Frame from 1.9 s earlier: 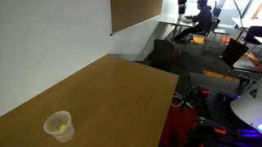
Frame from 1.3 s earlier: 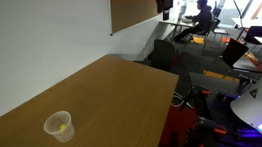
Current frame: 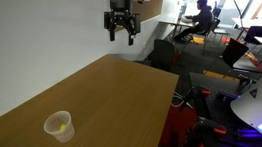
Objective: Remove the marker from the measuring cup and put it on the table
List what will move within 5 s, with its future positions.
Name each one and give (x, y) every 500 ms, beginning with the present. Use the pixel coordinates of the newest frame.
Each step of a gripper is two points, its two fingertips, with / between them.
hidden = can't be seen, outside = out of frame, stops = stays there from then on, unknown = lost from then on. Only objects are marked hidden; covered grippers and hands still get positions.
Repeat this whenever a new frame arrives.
gripper: (113, 41)/(130, 45) (110, 47)/(128, 50) (107, 53)/(125, 57) (87, 60)/(108, 64) (71, 76)/(96, 76) (64, 94)/(90, 91) (62, 109)/(89, 102) (61, 112)/(88, 104) (63, 116)/(89, 106) (58, 121)/(84, 109) (51, 128)/(76, 114)

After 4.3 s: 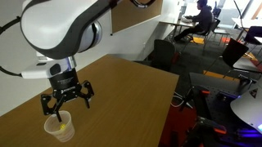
gripper: (62, 120)/(87, 108) (53, 126)/(78, 113) (46, 129)/(71, 114) (44, 130)/(69, 115) (45, 131)/(70, 115) (50, 129)/(67, 117) (53, 126)/(67, 117) (56, 125)/(68, 117) (55, 124)/(66, 117) (52, 127)/(65, 118) (51, 128)/(63, 120)

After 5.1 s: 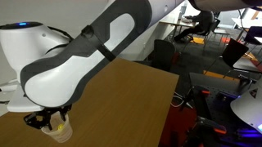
yellow marker: (61, 128) (61, 128) (61, 128) (61, 128) (61, 128) (62, 128) (62, 129) (63, 130) (61, 127) (52, 125) (45, 120)
gripper: (50, 128)/(63, 120) (52, 126)/(64, 118) (54, 127)/(65, 118) (55, 128)/(65, 119) (53, 129)/(63, 120) (56, 127)/(65, 119) (57, 128)/(66, 119) (60, 131)/(64, 127) (58, 128)/(62, 124) (48, 125)/(53, 121) (35, 122)/(41, 118)

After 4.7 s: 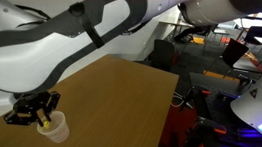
yellow marker: (47, 125) (43, 115) (53, 103) (71, 93) (75, 90) (71, 90) (82, 90) (92, 90) (103, 88) (106, 99) (106, 110)
gripper: (42, 124)/(47, 121) (31, 117)/(38, 114) (45, 100)/(52, 98) (66, 88)/(72, 87) (84, 85)/(89, 85) (68, 78)/(74, 79) (86, 79)/(91, 81) (91, 84)/(96, 86) (100, 83)/(103, 85) (104, 85)/(107, 86) (98, 86)/(110, 90)

